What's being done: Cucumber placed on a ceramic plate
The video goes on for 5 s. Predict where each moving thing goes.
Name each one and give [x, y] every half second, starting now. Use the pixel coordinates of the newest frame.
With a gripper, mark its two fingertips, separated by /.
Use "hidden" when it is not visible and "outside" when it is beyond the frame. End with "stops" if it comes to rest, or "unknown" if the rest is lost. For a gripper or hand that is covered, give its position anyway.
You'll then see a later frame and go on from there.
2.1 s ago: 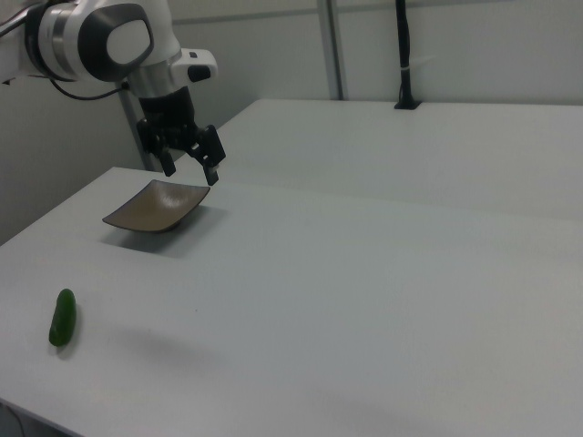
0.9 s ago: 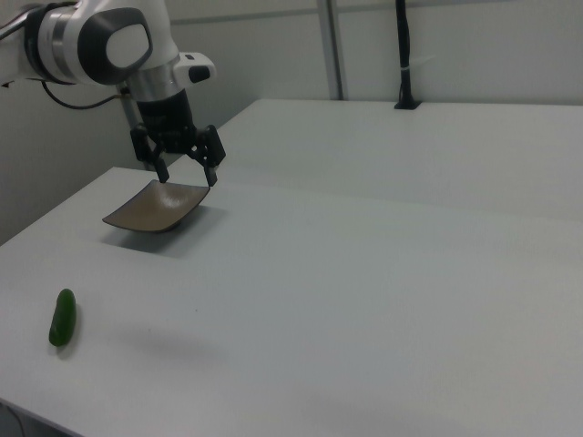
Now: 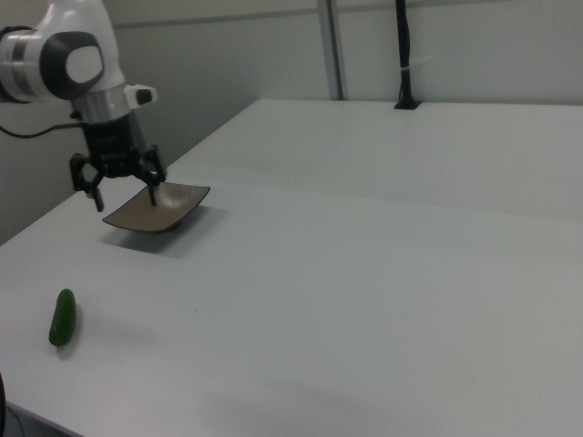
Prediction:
green cucumber: [63, 318] [63, 318] [63, 318] [63, 318] [63, 318] [62, 318] [62, 319] [61, 312] [60, 305] [79, 267] [97, 228]
gripper: [152, 204]/[103, 210] [94, 227]/[44, 233] [66, 264]/[20, 269] [66, 291]/[23, 295] [80, 305]/[39, 308] [85, 318]/[46, 323] [77, 327]/[51, 330] [74, 328]/[55, 330] [74, 314]/[56, 316] [87, 280]/[69, 281] [108, 238]/[91, 238]

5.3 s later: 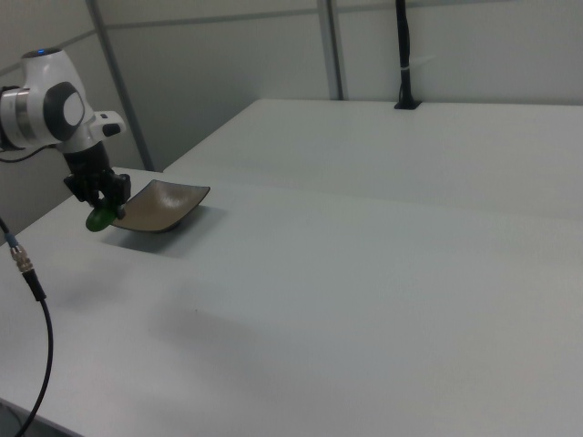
green cucumber: [108, 205] [122, 186] [135, 190] [148, 196] [155, 203] [157, 208] stops
gripper: [123, 217]/[107, 216] [135, 196]/[119, 193] [144, 197]/[129, 192] [161, 204]/[147, 200] [163, 210]/[149, 206] [169, 211]/[146, 203] [169, 201]/[139, 192] [169, 181]/[138, 172] [170, 177]/[141, 170] [171, 179]/[144, 171] [175, 186]/[149, 175]

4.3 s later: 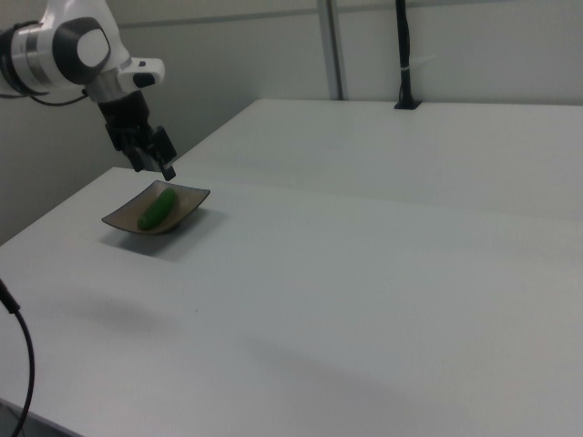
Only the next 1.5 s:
gripper: [172, 178]/[144, 171] [173, 181]/[147, 171] [182, 190]/[153, 178] [211, 181]/[173, 174]

